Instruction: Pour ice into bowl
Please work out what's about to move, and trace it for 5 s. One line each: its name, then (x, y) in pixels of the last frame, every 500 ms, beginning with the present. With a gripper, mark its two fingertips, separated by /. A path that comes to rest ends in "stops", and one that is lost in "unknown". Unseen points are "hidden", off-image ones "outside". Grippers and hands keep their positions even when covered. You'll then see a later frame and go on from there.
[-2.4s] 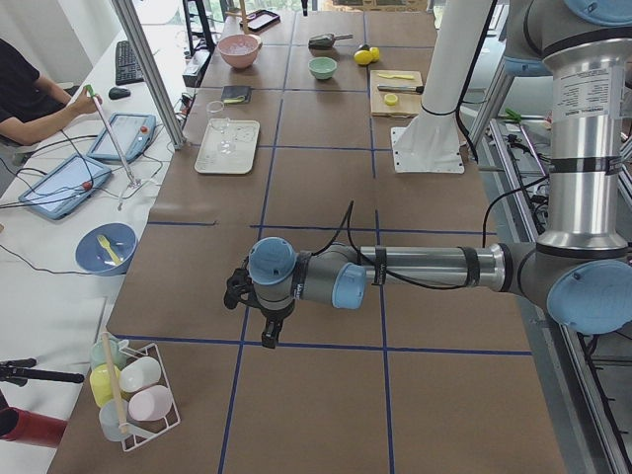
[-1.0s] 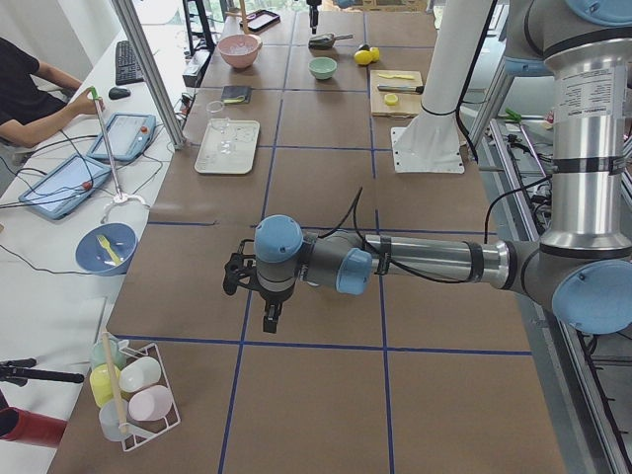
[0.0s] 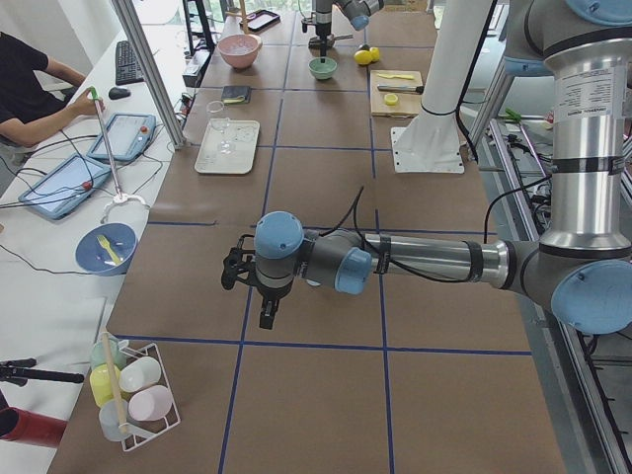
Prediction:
green bowl: (322, 68) (323, 69) (321, 71) (316, 77) (313, 97) (312, 123) (311, 146) (312, 149) stops
robot's left gripper: (268, 322)/(276, 288) (268, 322)/(276, 288) (268, 322)/(276, 288) (268, 321)/(276, 288) (263, 317)/(273, 283) (259, 312)/(273, 280) (260, 312)/(275, 281) (261, 312)/(275, 280) (261, 312)/(276, 280) (261, 312)/(276, 280) (261, 304)/(276, 274)
robot's right gripper: (323, 65)/(322, 57) (324, 70)/(324, 65) (322, 67)/(322, 66) (316, 70)/(316, 70) (319, 104)/(319, 103) (320, 136)/(320, 135) (316, 144)/(316, 143) (316, 146)/(316, 145) (317, 148)/(318, 147) (317, 151)/(321, 146) (311, 135)/(319, 128)

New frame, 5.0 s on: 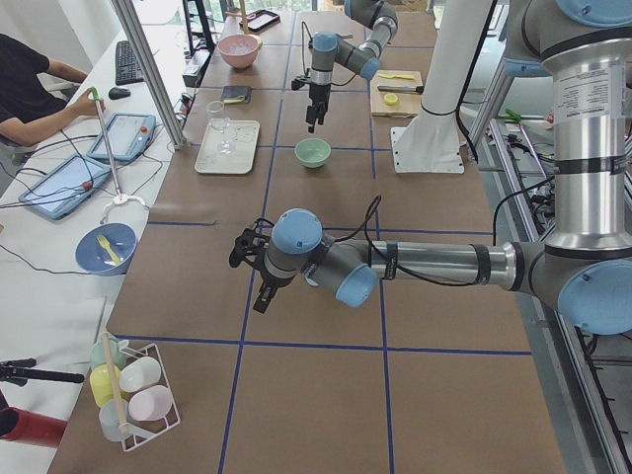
robot's left gripper: (261, 304)/(276, 273) (277, 275)/(287, 245) (295, 273)/(300, 245) (310, 277)/(312, 249) (316, 272)/(318, 246) (325, 268)/(327, 244) (334, 276)/(334, 251) (333, 282)/(333, 259) (330, 286)/(330, 262) (328, 288)/(327, 264) (324, 287)/(323, 263)
robot's right gripper: (311, 135)/(319, 128) (298, 94)/(307, 90) (292, 72)/(298, 67) stops

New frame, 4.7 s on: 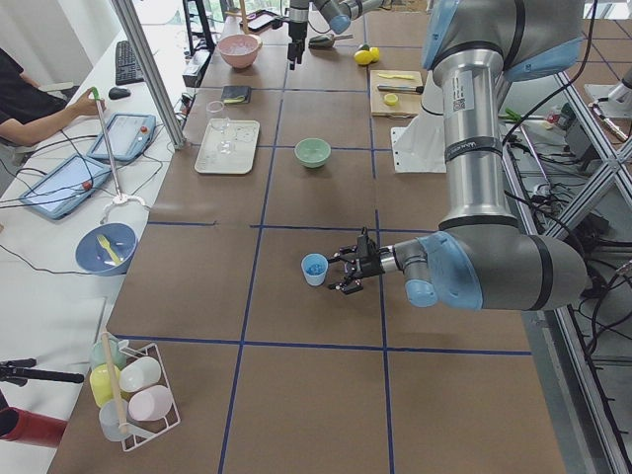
light blue cup: (314, 270) (314, 270) (313, 270) (313, 271) (313, 271) (310, 264) (305, 251) (300, 238) (297, 217) (297, 189) (299, 168)
robot's left gripper: (327, 286)/(327, 262) (322, 288)/(321, 264) (319, 289)/(318, 265) (315, 288)/(314, 265) (313, 290)/(311, 266) (311, 290)/(310, 267) (307, 286)/(306, 270) (293, 258)/(295, 243) (290, 229)/(292, 214) (289, 192)/(293, 179) (289, 170)/(295, 160)

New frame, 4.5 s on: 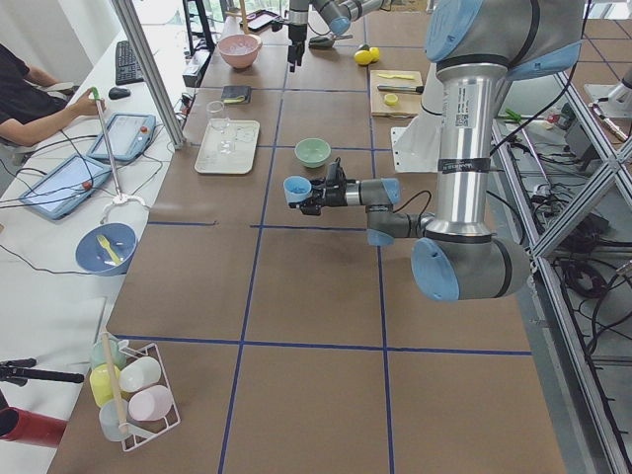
light blue cup: (297, 191) (299, 170) (300, 150) (302, 146) (303, 143) (304, 142) (302, 144) (303, 143) (304, 142) (304, 140) (303, 130)
robot's left gripper: (289, 196)/(293, 183) (289, 171)/(295, 161) (291, 161)/(297, 155) (294, 151)/(300, 153) (293, 145)/(300, 154) (293, 138)/(299, 151) (293, 138)/(298, 153) (294, 137)/(298, 153) (296, 137)/(300, 154) (296, 132)/(299, 149) (294, 126)/(298, 142)
robot's right gripper: (292, 75)/(299, 69) (293, 73)/(299, 67) (291, 62)/(297, 55) stops

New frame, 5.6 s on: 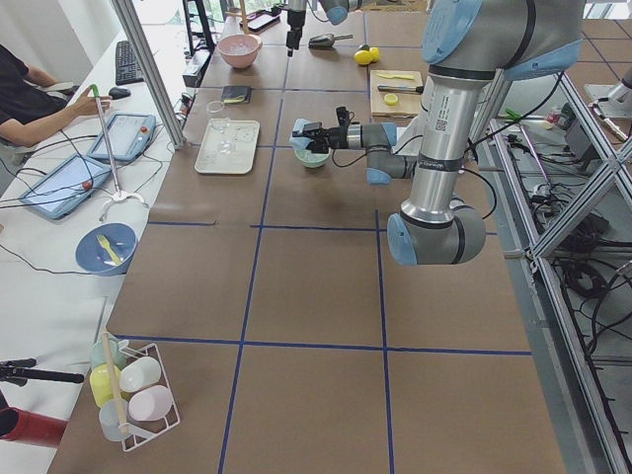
light blue cup: (303, 134) (305, 154) (306, 174) (308, 200) (310, 225) (310, 242) (308, 250) (307, 253) (307, 256) (307, 259) (307, 262)
robot's left gripper: (292, 136)/(297, 147) (292, 157)/(297, 162) (296, 183)/(302, 179) (300, 212)/(305, 201) (304, 242)/(308, 227) (308, 262)/(311, 246) (303, 265)/(305, 249) (301, 266)/(303, 250) (302, 271)/(304, 256) stops

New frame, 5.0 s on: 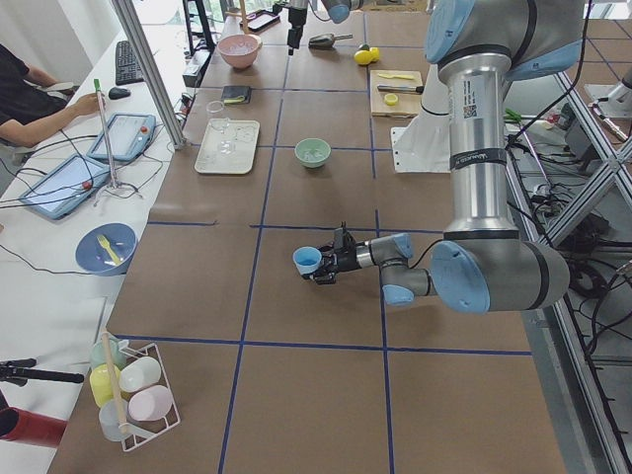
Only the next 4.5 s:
robot's left gripper: (303, 276)/(304, 260) (303, 278)/(305, 262) (303, 278)/(305, 262) (305, 281)/(307, 259) (305, 280)/(307, 258) (309, 280)/(312, 257) (313, 280)/(317, 257) (323, 279)/(328, 256) (336, 288)/(345, 266) (323, 303)/(337, 283)

